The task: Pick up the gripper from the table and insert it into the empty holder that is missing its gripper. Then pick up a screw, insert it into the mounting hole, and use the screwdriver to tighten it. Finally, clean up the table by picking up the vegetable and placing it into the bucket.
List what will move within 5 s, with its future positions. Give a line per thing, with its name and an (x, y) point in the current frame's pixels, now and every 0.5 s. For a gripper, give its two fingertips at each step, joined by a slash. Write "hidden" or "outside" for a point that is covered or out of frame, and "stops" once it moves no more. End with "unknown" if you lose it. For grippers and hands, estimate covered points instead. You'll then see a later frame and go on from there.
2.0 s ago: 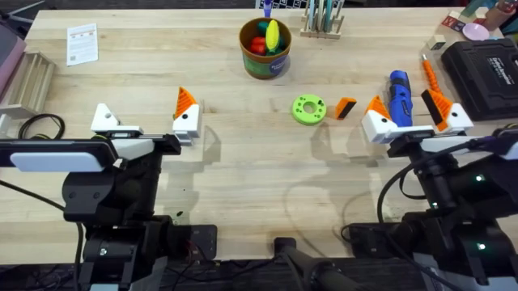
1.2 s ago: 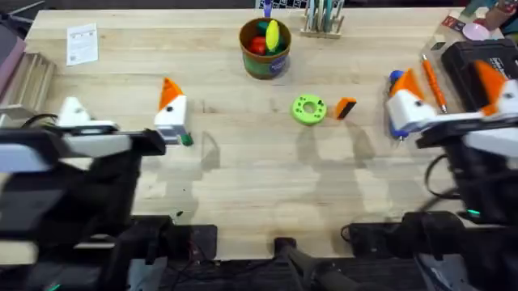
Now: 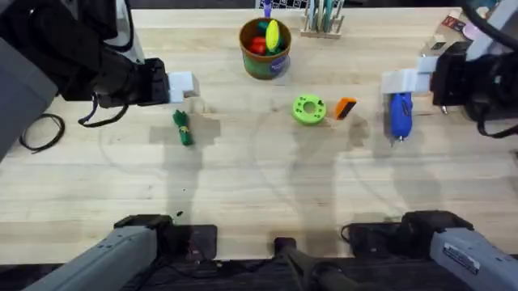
left gripper: (109, 91)/(193, 94) (138, 131)/(201, 122) (168, 120)/(196, 125) (160, 106)/(188, 112) (146, 95)/(182, 97) (125, 94)/(185, 88) (104, 92)/(188, 79) (98, 97)/(187, 82) (101, 57)/(199, 48) (108, 73)/(192, 56) (139, 88)/(216, 92)

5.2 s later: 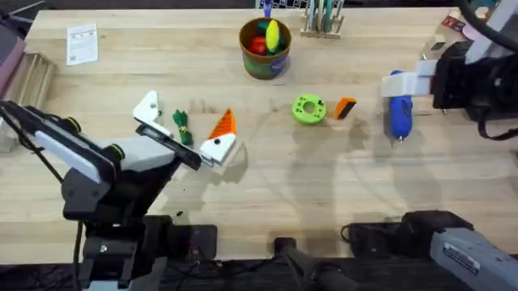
left gripper: (154, 91)/(230, 107) (182, 101)/(249, 134) (198, 107)/(259, 151) (203, 110)/(260, 156) stops
right gripper: (388, 94)/(464, 97) (388, 94)/(464, 97) (388, 94)/(464, 97) (388, 94)/(464, 97) (388, 94)/(464, 97) (388, 94)/(464, 97) (377, 94)/(447, 98) (350, 95)/(404, 100) (329, 97)/(370, 102) (330, 100)/(368, 104) (332, 102)/(367, 106)

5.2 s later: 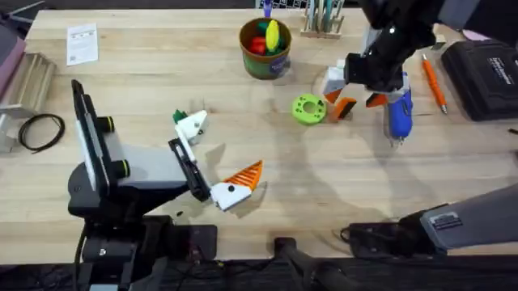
orange gripper finger: (346, 108) (344, 108) (347, 105) (353, 76) (299, 75) (261, 96) (244, 123) (237, 132) (231, 135) (227, 132) (224, 131)
right gripper: (333, 103)/(367, 107) (341, 105)/(355, 108) (345, 104)/(354, 107) (352, 74)/(360, 81) (303, 77)/(308, 84) (269, 97)/(275, 105) (256, 120)/(261, 129) (249, 130)/(254, 137) (244, 133)/(248, 140) (239, 128)/(244, 136) (235, 127)/(241, 135)

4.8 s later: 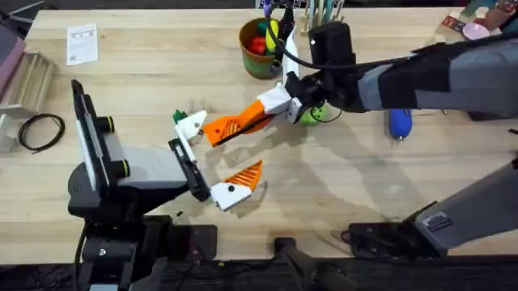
orange gripper finger: (224, 130) (222, 130) (218, 129) (213, 127) (210, 125) (207, 124) (205, 124) (207, 125) stops
right gripper: (236, 127)/(242, 134) (233, 127)/(239, 134) (229, 125)/(235, 133) (223, 122)/(230, 130) (219, 119)/(226, 128) (215, 118)/(222, 127) (212, 117)/(220, 127) (205, 116)/(218, 131) (229, 108)/(251, 123) (277, 98)/(306, 105) (325, 86)/(365, 87)

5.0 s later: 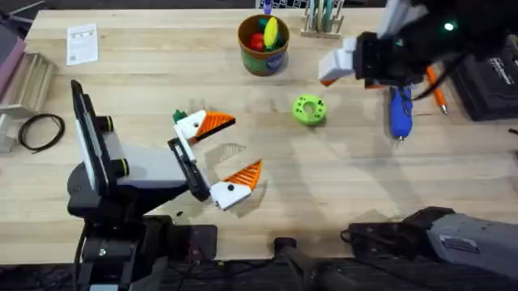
small black screw: (321, 103) (321, 103) (321, 103) (320, 103) (320, 102) (319, 102) (318, 102) (320, 101) (328, 61) hidden hidden
right gripper: (325, 86)/(365, 87) (312, 97)/(345, 101) (308, 100)/(334, 106) (308, 101)/(328, 107) (311, 101)/(325, 106) (314, 102)/(323, 105) (316, 101)/(320, 104) (319, 98)/(324, 101) (328, 58)/(333, 59) (286, 67)/(291, 68) (231, 91)/(236, 92)

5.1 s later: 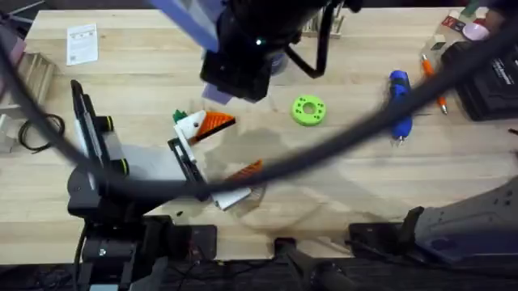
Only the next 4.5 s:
right gripper: (220, 95)/(225, 97) (203, 114)/(208, 116) (201, 119)/(205, 120) (199, 122)/(204, 123) (197, 122)/(202, 124) (195, 123)/(200, 125) (194, 124)/(199, 125) (205, 121)/(220, 122) (224, 116)/(254, 115) (242, 111)/(289, 109)

